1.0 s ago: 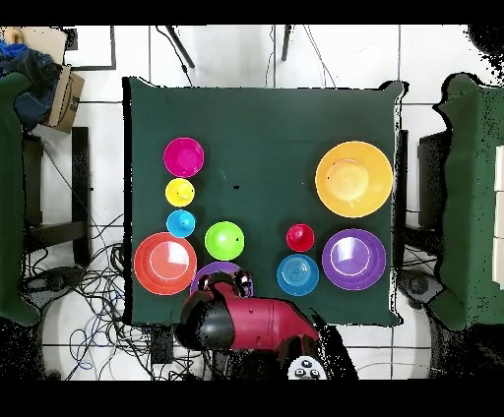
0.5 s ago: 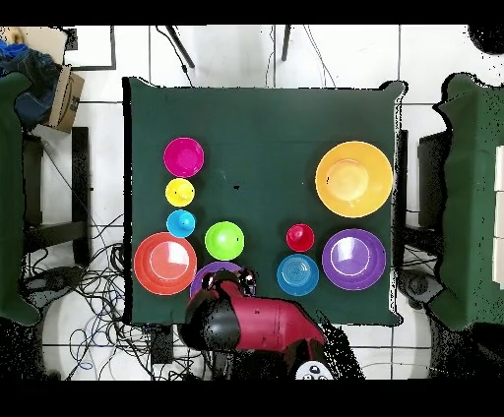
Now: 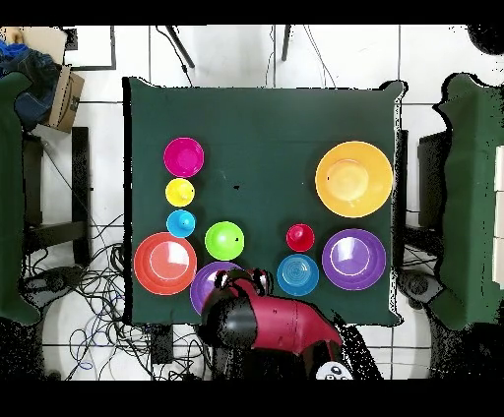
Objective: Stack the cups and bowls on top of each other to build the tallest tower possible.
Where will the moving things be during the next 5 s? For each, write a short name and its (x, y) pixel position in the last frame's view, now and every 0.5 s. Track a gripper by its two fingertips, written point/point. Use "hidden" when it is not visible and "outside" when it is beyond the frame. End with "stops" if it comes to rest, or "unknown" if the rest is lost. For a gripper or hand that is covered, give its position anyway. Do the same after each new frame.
gripper: (238, 268)/(254, 268) (239, 272)/(255, 272) (238, 279)/(254, 278) (237, 279)/(252, 278) (236, 272)/(252, 271) (235, 269)/(251, 268) stops

